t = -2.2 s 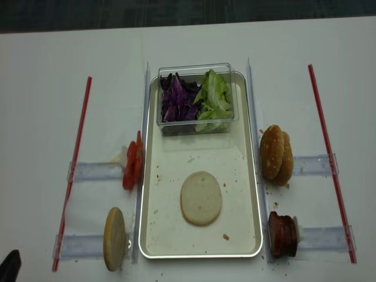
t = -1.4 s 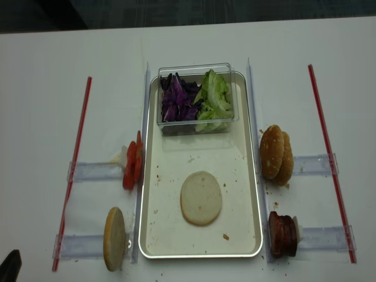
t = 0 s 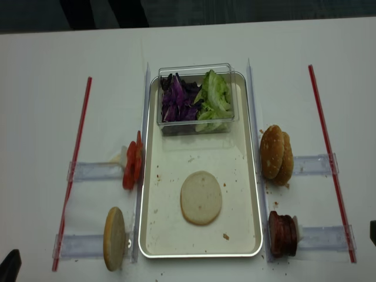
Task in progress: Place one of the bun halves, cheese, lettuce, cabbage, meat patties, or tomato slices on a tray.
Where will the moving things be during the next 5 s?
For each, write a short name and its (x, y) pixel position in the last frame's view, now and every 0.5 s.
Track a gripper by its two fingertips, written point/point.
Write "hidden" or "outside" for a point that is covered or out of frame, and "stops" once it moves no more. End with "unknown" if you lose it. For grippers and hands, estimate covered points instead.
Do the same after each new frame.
right gripper: outside outside outside outside outside (328, 93)/(361, 91) (320, 78)/(350, 75) (314, 66)/(341, 64) (297, 65)/(322, 62) (265, 69)/(289, 65) (239, 76)/(262, 70)

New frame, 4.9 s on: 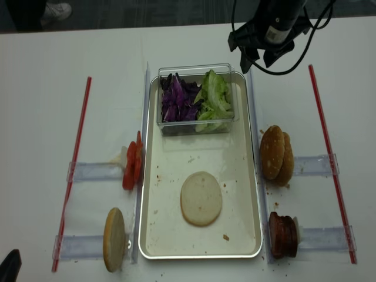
green lettuce leaf: (216, 93) (216, 93) (216, 93) (216, 94) (216, 96) (217, 96) (217, 92) (217, 83) (218, 77) (222, 88) (231, 122)
right gripper: (244, 73)/(267, 68) (224, 85)/(245, 79) (208, 96)/(227, 88) (209, 103)/(226, 95) (212, 110)/(222, 106) (216, 109)/(220, 108) (216, 104)/(220, 103) (216, 95)/(219, 94) (218, 89)/(222, 88) (223, 101)/(227, 100) (233, 137)/(237, 135)

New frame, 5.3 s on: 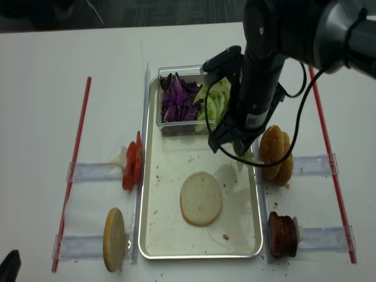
green lettuce leaf: (236, 141) (230, 171) (227, 173) (216, 172) (205, 177) (199, 185) (199, 188) stops
right gripper: (239, 156)/(242, 155) (236, 195)/(239, 193) (231, 196)/(235, 194) (220, 194)/(223, 192) (209, 197)/(212, 196) (203, 203)/(206, 202) (203, 208)/(207, 206) (194, 218)/(220, 194) (192, 216)/(220, 189) (172, 179)/(199, 152) (168, 172)/(195, 145)

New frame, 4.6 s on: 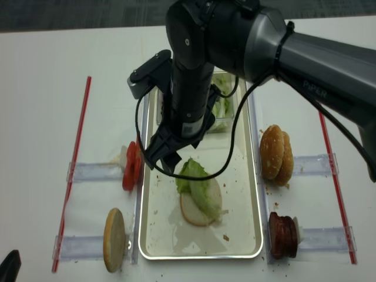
right gripper: (169, 175)/(196, 148) (168, 171)/(195, 145) (199, 128)/(226, 112) (261, 79)/(291, 73) (303, 67)/(334, 65) (320, 64)/(351, 64) (328, 85)/(360, 85) (343, 129)/(373, 129) (350, 174)/(375, 174) (355, 214)/(375, 214) (372, 249)/(375, 249)

